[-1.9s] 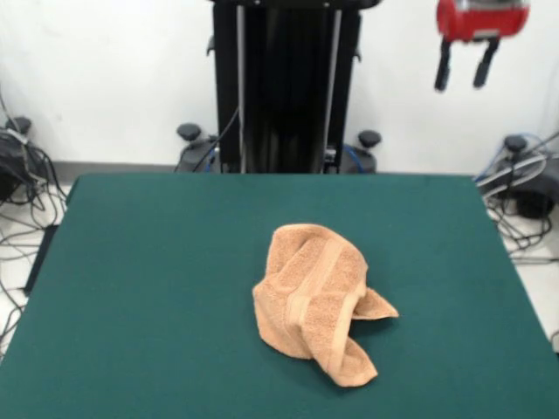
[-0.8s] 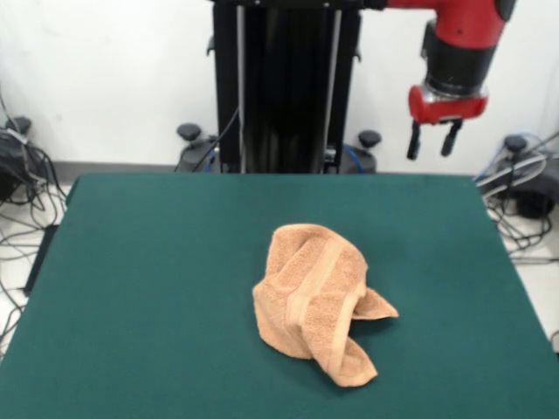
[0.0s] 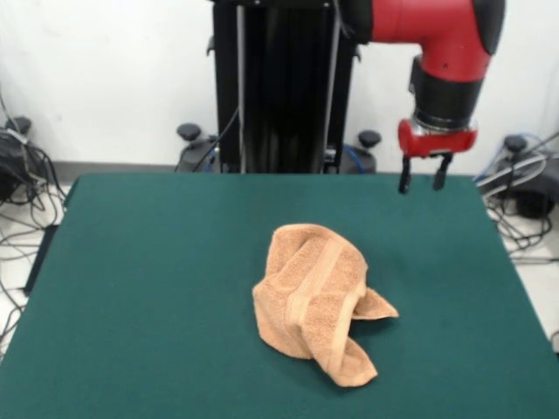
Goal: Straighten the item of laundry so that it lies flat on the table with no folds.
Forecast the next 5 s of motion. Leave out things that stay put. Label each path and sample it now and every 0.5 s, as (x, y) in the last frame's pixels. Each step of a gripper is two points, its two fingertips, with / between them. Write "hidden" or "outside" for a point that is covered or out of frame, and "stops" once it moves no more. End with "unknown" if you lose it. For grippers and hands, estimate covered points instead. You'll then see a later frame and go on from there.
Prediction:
gripper: (435, 187)/(411, 191) (470, 213)/(448, 217) (432, 242)/(410, 241) (385, 268)/(364, 264) (353, 291)/(330, 286) (338, 299)/(313, 294) (365, 312)/(340, 308) (388, 323)/(362, 319) (408, 342)/(383, 338) (387, 344)/(366, 339) (377, 339)/(357, 333)

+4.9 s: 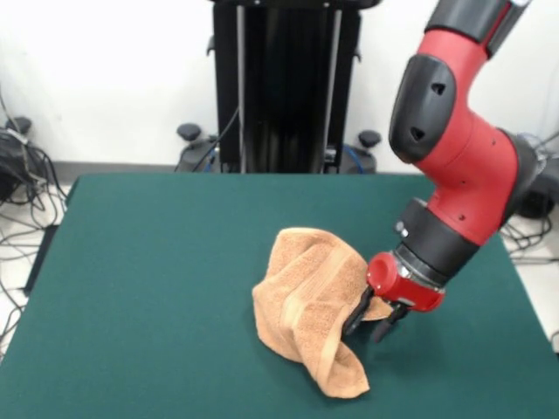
gripper: (374, 340)/(355, 334) (388, 322)/(366, 313) (398, 313)/(373, 303) (370, 314)/(348, 305) (358, 312)/(338, 304) (344, 313)/(324, 305) (343, 319)/(323, 311) (351, 315)/(331, 307) (376, 336)/(355, 328) (392, 359)/(372, 351) (376, 355)/(356, 346)

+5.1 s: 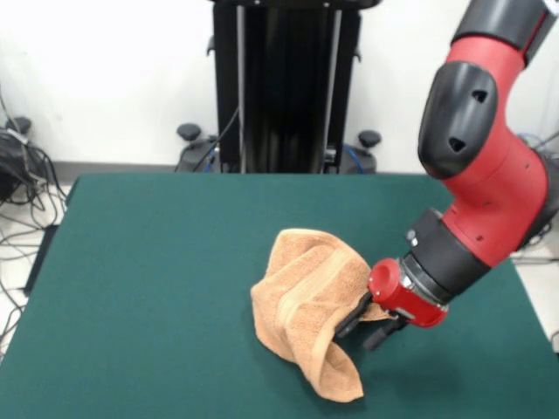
gripper: (367, 348)/(347, 338) (375, 348)/(354, 338) (378, 349)/(357, 338) (372, 346)/(352, 335) (360, 336)/(339, 326) (346, 331)/(325, 320) (333, 335)/(314, 325) (322, 337)/(303, 328) (321, 349)/(304, 342) (322, 352)/(305, 345) (340, 323)/(322, 315)

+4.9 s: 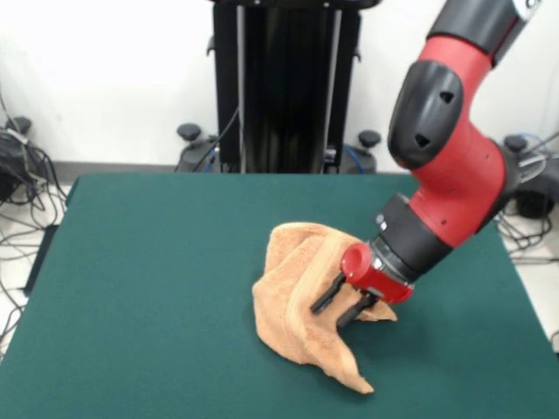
orange towel: (316, 299) (315, 292) (314, 290) (311, 287) (308, 280) (303, 274) stops
gripper: (338, 327)/(319, 320) (343, 308)/(324, 300) (338, 306)/(320, 299) (325, 300)/(325, 300) (325, 296)/(325, 296) (341, 239)/(341, 239) (359, 178)/(359, 178) (364, 179)/(364, 179) (364, 182)/(364, 182) (367, 185)/(349, 177) (351, 187)/(333, 178)

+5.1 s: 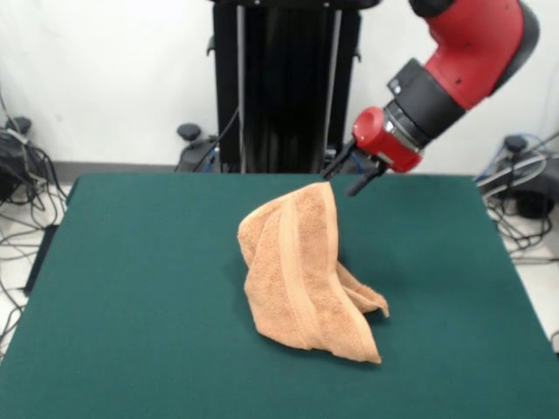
orange towel: (303, 274) (303, 274) (303, 274) (302, 275) (302, 279) (302, 283) (306, 284) (311, 283) (343, 259) (376, 241) (405, 231)
gripper: (348, 192)/(330, 182) (342, 213)/(326, 204) (340, 219)/(323, 210) (330, 221)/(314, 212) (328, 230)/(313, 222) (321, 238)/(310, 231) (319, 234)/(319, 234) (328, 229)/(328, 229) (371, 199)/(371, 199) (416, 176)/(416, 176) (453, 171)/(453, 171)

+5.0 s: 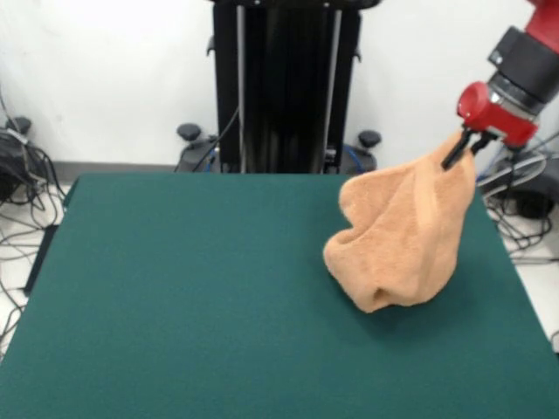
orange towel: (405, 231) (401, 194) (396, 156) (311, 156) (211, 195) (199, 233) (255, 253) (308, 269) (325, 272) (313, 264) (303, 262)
gripper: (453, 171)/(453, 171) (438, 112)/(438, 112) (415, 21)/(415, 21) (323, 9)/(323, 9) (192, 47)/(192, 47) (207, 97)/(207, 97) (323, 154)/(323, 154) (387, 179)/(387, 179) (390, 176)/(390, 176) (345, 160)/(345, 160) (325, 157)/(325, 157)

